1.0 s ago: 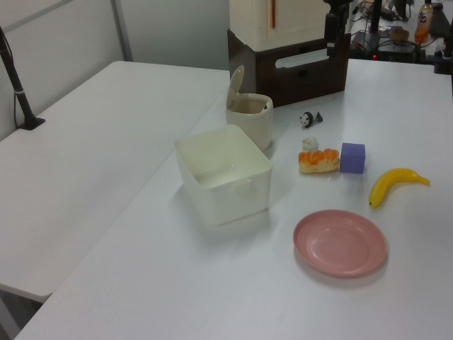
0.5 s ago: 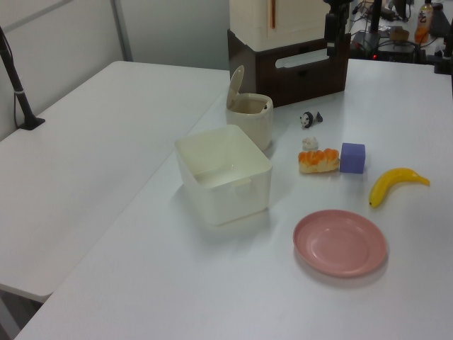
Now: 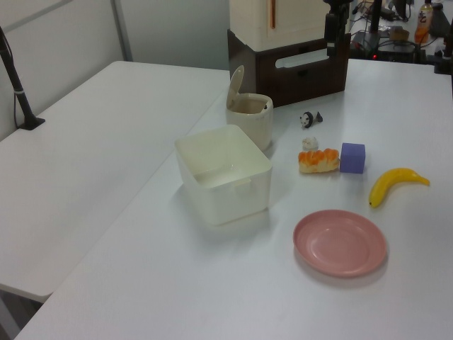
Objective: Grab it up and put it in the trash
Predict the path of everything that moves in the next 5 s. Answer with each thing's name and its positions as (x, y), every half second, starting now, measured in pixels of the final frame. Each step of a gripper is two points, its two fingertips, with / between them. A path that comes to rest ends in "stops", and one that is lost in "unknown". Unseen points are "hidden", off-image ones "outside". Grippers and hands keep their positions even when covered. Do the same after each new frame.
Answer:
gripper: (339, 41)/(331, 55) (333, 50)/(327, 65) (331, 59)/(326, 75) (325, 96)/(321, 113) (324, 109)/(321, 126) (322, 104)/(316, 120) (330, 95)/(325, 110) (323, 111)/(318, 125) (319, 128)/(314, 142) (314, 135)/(308, 150) (312, 142)/(310, 147)

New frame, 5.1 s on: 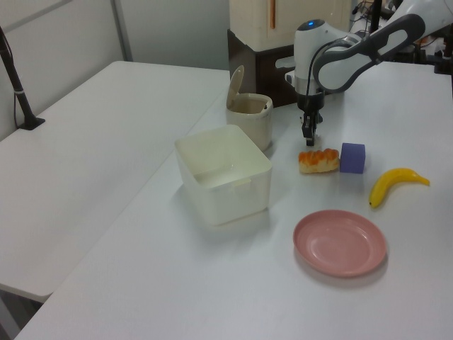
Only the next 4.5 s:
crumpled white paper ball: (313, 141) (298, 113) (276, 84) (256, 86) hidden hidden hidden hidden hidden hidden
gripper: (312, 141)/(310, 146) (294, 110)/(292, 115) (272, 82)/(270, 87) (254, 81)/(250, 88) (255, 80)/(249, 94) (290, 74)/(284, 90) (334, 46)/(324, 62) (344, 43)/(333, 56) (342, 44)/(331, 57) (339, 44)/(328, 58)

